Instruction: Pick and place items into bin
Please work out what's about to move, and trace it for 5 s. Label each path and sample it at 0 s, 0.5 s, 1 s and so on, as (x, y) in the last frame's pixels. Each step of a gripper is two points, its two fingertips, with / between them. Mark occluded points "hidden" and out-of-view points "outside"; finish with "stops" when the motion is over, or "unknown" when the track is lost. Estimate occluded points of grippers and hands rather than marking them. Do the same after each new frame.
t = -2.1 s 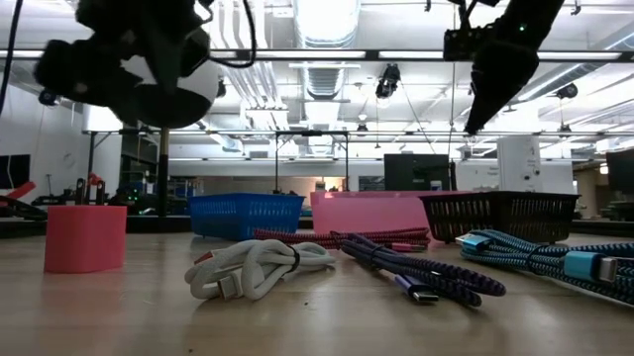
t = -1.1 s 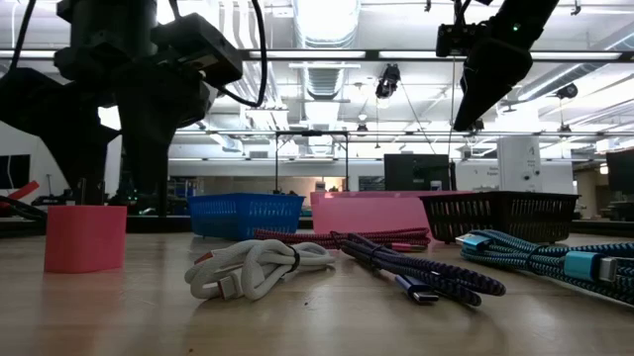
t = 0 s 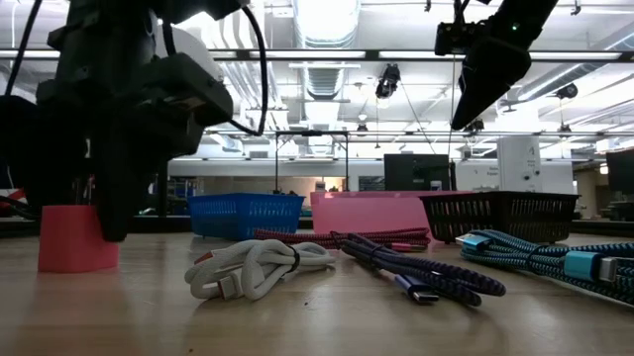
pink-red charger block: (79, 238) (85, 226) (268, 62) (349, 0) hidden hidden hidden hidden hidden hidden hidden
robot's left gripper: (57, 247)/(108, 240) (65, 237)/(97, 231) (276, 75)/(294, 48) outside outside outside outside outside outside outside outside
robot's right gripper: (454, 130)/(453, 130) (454, 130)/(453, 130) (437, 107)/(437, 110) outside outside outside outside outside outside outside outside

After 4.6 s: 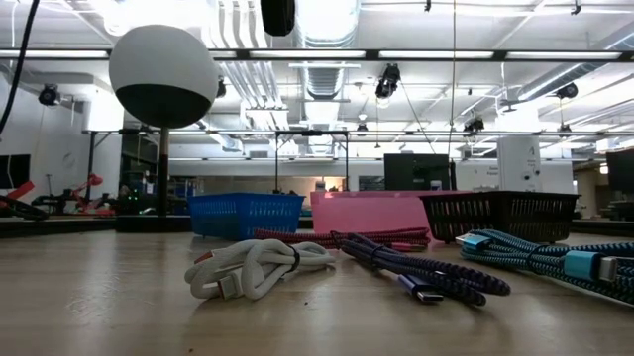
pink-red charger block: hidden hidden (451, 27) (465, 106) (480, 185) (486, 217) stops
robot's left gripper: outside outside outside outside outside outside outside (379, 25)/(390, 1) (328, 116)/(340, 97) (283, 169)/(287, 156) (262, 197)/(264, 188)
robot's right gripper: outside outside (455, 27)/(440, 33) (480, 147)/(466, 148) (488, 179)/(471, 176) (467, 150)/(453, 152) (434, 31)/(424, 44) outside/(459, 10) (475, 14)/(466, 33) (472, 32)/(463, 49) (472, 38)/(463, 54)

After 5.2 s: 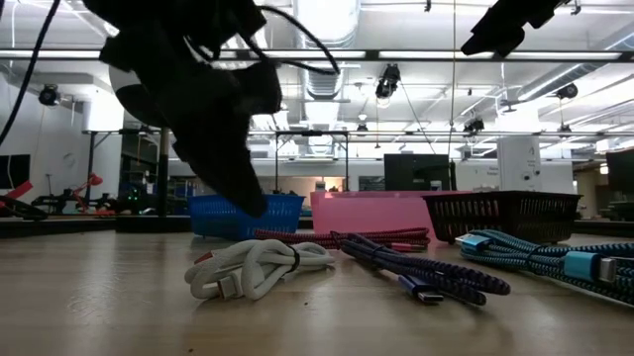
red braided cable: (342, 240) (342, 240) (344, 232) (350, 171) (356, 73) (351, 52) (345, 32) (336, 34) (331, 49) stops
robot's left gripper: (261, 212)/(263, 206) (286, 252)/(293, 254) (287, 248)/(289, 248) (304, 182)/(304, 182) (313, 74)/(313, 73) (311, 48)/(311, 47) (313, 43)/(313, 42) (295, 55)/(295, 55) (289, 67)/(289, 66) stops
robot's right gripper: (472, 37)/(462, 53) (469, 34)/(460, 50) (469, 33)/(460, 49) (469, 33)/(460, 50) (462, 34)/(456, 53) (425, 71)/(428, 93) (372, 20)/(370, 51) (415, 27)/(406, 54) outside/(398, 31) (389, 16)/(384, 50) (378, 22)/(378, 30)

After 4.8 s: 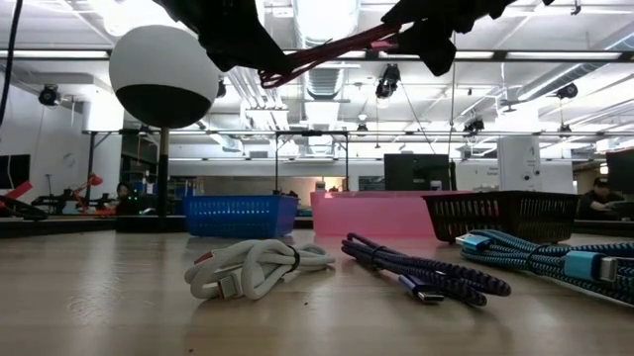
red braided cable: (331, 51) (331, 50) (333, 47) (333, 49) (334, 48) (334, 47) (333, 45) (333, 45) (335, 46) (348, 85) (378, 124)
robot's left gripper: (290, 68)/(290, 68) (290, 68)/(290, 67) (292, 67)/(292, 66) (292, 67)/(292, 67) (293, 65)/(293, 65) (293, 66)/(293, 65) (293, 67)/(293, 66) (295, 63)/(295, 63) (295, 63)/(295, 63) (280, 28)/(278, 14) outside
robot's right gripper: (384, 26)/(382, 49) (377, 23)/(377, 23) (376, 12)/(376, 20) (382, 7)/(379, 39) (387, 33)/(385, 47) (380, 26)/(380, 26) (381, 4)/(377, 28) (378, 11)/(376, 33) (377, 23)/(377, 24) (382, 59)/(382, 60) (401, 104)/(402, 104)

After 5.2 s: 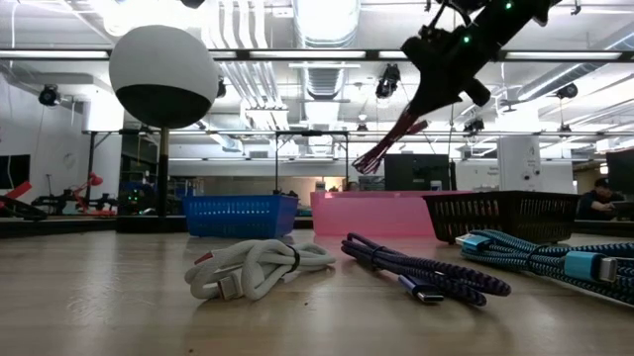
robot's left gripper: outside outside outside outside outside (266, 12)/outside (265, 11)/outside (265, 12)/outside (261, 1)/outside stops
robot's right gripper: (410, 114)/(411, 115) (412, 117)/(414, 118) (404, 112)/(415, 117) (394, 106)/(404, 117) (401, 63)/(405, 84) (421, 27)/(433, 51) (461, 22)/(482, 44) (463, 70)/(496, 90) (517, 171)/(554, 176) (492, 214)/(526, 217) (489, 268)/(524, 268)

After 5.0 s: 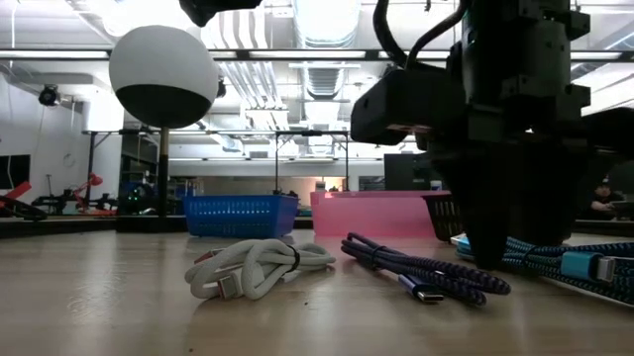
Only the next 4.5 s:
teal braided cable: (554, 264) (546, 231) (530, 148) (466, 114) (423, 118) (413, 158) (407, 166) hidden hidden hidden
robot's left gripper: outside outside outside outside (260, 7)/outside (259, 8)/outside (259, 7)/outside (259, 10)/outside (265, 5)/outside (324, 17)/outside
robot's right gripper: (489, 268)/(524, 268) (519, 276)/(523, 276) (461, 158)/(462, 158) (397, 42)/(397, 42) (392, 117)/(392, 117) (399, 156)/(399, 156) (395, 170)/(397, 172) (391, 137)/(397, 143) (385, 3)/(385, 16) (416, 34)/(415, 40)

